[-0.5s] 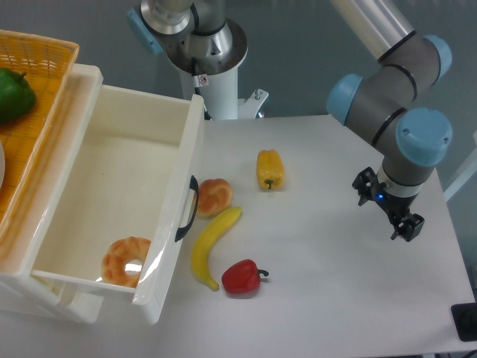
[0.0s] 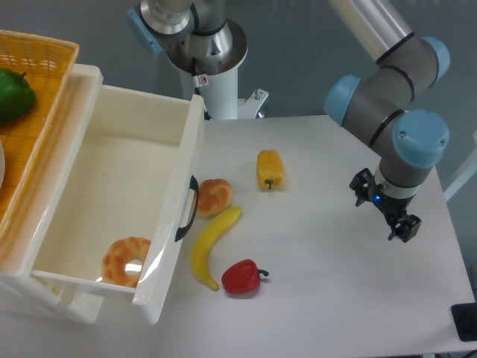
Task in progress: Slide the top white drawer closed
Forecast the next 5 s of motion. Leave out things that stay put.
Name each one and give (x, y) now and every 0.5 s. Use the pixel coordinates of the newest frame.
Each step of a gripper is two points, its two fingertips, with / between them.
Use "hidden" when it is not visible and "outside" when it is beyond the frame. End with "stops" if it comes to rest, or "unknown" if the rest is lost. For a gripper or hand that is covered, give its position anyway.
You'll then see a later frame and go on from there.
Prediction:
white drawer with black handle: (121, 200) (121, 200) (121, 200) (121, 200) (121, 200) (121, 200) (121, 200) (121, 200) (118, 198) (108, 197) (95, 195)
orange glazed donut: (127, 262) (127, 262) (127, 262) (127, 262) (127, 262) (127, 262) (127, 262) (127, 262) (126, 261) (115, 258) (98, 256)
gripper: (391, 235)/(361, 204) (371, 222)/(339, 195) (344, 221)/(306, 199) (298, 232)/(278, 225) (255, 234)/(255, 234) (232, 224)/(232, 224) (219, 216)/(219, 216) (203, 212)/(203, 212) (198, 207)/(198, 207) (188, 204)/(188, 204) (172, 202)/(172, 202)

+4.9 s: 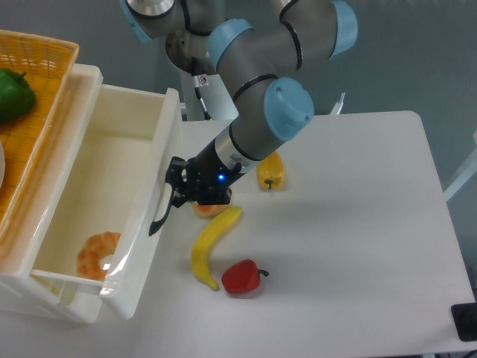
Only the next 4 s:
white drawer with black handle: (98, 195) (85, 194) (72, 193) (57, 191) (46, 190) (42, 189) stops
orange glazed donut: (102, 257) (86, 254) (69, 252) hidden hidden hidden hidden hidden hidden
gripper: (175, 202)/(175, 202) (158, 202)/(158, 202) (140, 199)/(140, 199) (124, 198)/(124, 198) (109, 195)/(109, 195) (108, 200)/(107, 199) (191, 220)/(170, 209) (302, 237)/(279, 229) (358, 228)/(317, 215)

